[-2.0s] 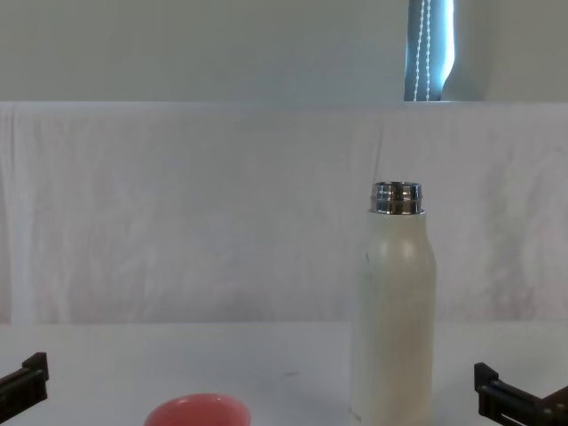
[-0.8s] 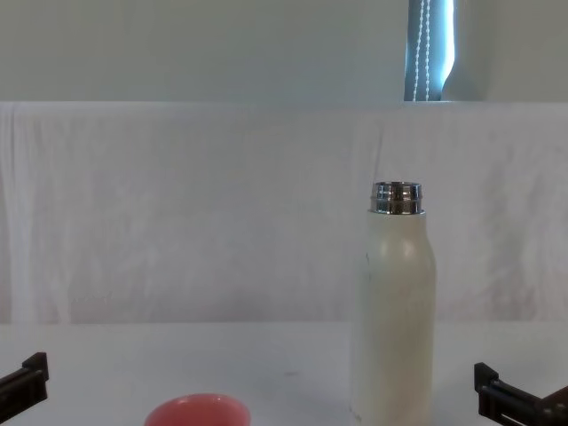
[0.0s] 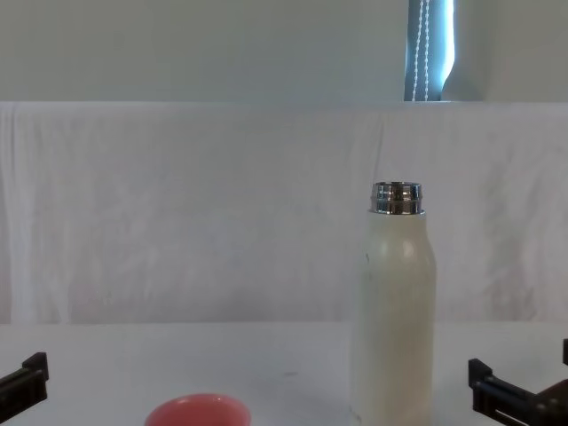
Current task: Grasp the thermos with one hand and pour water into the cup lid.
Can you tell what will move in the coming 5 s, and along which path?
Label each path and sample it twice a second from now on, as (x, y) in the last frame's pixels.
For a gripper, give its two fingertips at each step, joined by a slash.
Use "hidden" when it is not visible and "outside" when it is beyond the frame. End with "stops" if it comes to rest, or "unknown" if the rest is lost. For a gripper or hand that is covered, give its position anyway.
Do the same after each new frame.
cream thermos bottle: (394, 319) (394, 319) (394, 319) (393, 319) (392, 319) (392, 319) (393, 319) (388, 318) (391, 307) (385, 286) (375, 282)
robot's right gripper: (470, 352)/(561, 338) (432, 342)/(518, 326) (395, 338)/(474, 322) (377, 325)/(454, 312) (365, 317)/(440, 306) (355, 315)/(429, 305) (348, 313)/(421, 305) (339, 313)/(411, 306) (345, 296)/(414, 287) (336, 285)/(404, 259) (330, 299)/(389, 249)

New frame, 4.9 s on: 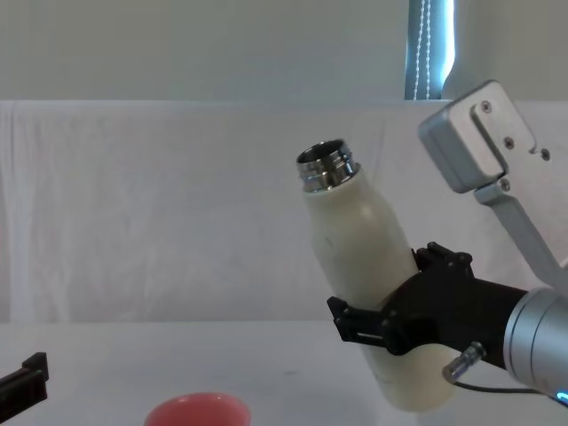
cream thermos bottle: (375, 282) (377, 281) (366, 298) (361, 318) (358, 335) (355, 339) (354, 335) (358, 330) (362, 326) stops
robot's right gripper: (329, 296)/(390, 251) (335, 309)/(385, 243) (328, 333)/(364, 252) (331, 367)/(351, 279) (334, 386)/(342, 296) (334, 385)/(335, 296) (334, 380)/(333, 291) (339, 375)/(337, 287) (343, 372)/(340, 284) (347, 369)/(343, 281) (347, 369)/(343, 282)

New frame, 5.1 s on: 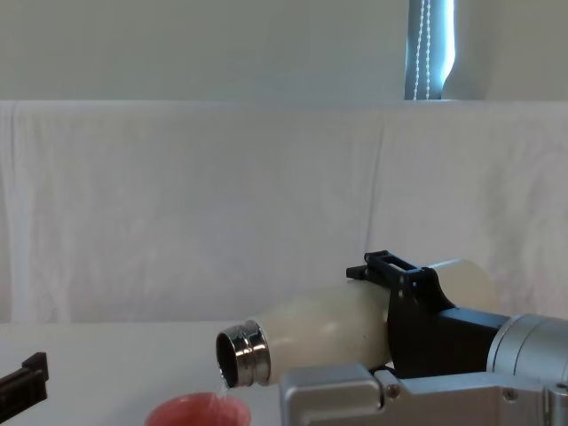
cream thermos bottle: (365, 323) (365, 325) (365, 320) (364, 313) (364, 306) (368, 291) (386, 277) (403, 273) (414, 275) (422, 276) (422, 282)
robot's right gripper: (347, 369)/(343, 282) (348, 372)/(344, 284) (344, 367)/(346, 278) (341, 361)/(347, 272) (339, 356)/(349, 266) (336, 327)/(371, 246) (340, 296)/(396, 243) (360, 274)/(424, 248) (371, 266)/(436, 255) (372, 268)/(438, 256) (374, 273)/(439, 262)

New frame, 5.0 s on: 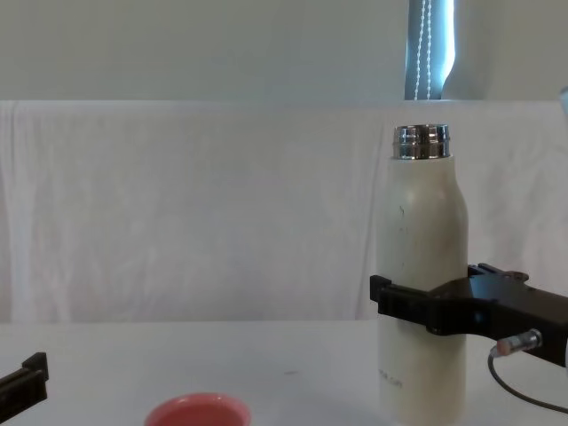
cream thermos bottle: (422, 282) (403, 293) (392, 297) (384, 302) (382, 307) (381, 312) (378, 317) (378, 318) (384, 318) stops
robot's right gripper: (374, 273)/(439, 262) (357, 282)/(421, 272) (345, 283)/(409, 275) (339, 290)/(403, 282) (339, 295)/(402, 288) (338, 303)/(402, 297) (336, 306)/(400, 299) (334, 308)/(401, 301) (344, 311)/(412, 304) (360, 313)/(430, 305) (380, 326)/(452, 315)

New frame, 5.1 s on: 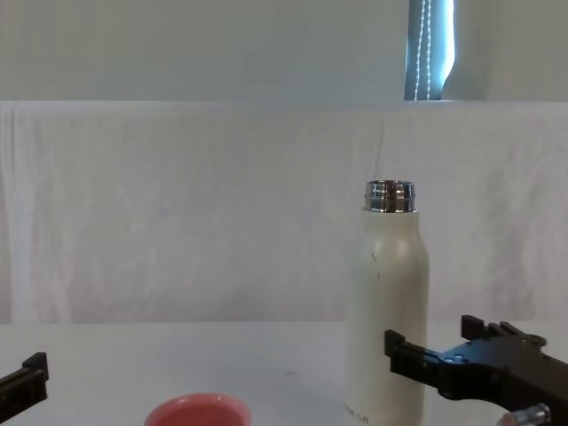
robot's right gripper: (391, 328)/(464, 317) (428, 331)/(506, 318) (457, 343)/(540, 330) (457, 377)/(541, 358) (453, 413)/(538, 392) (444, 408)/(528, 388) (431, 399)/(514, 380) (436, 398)/(519, 379) (442, 394)/(525, 375) stops

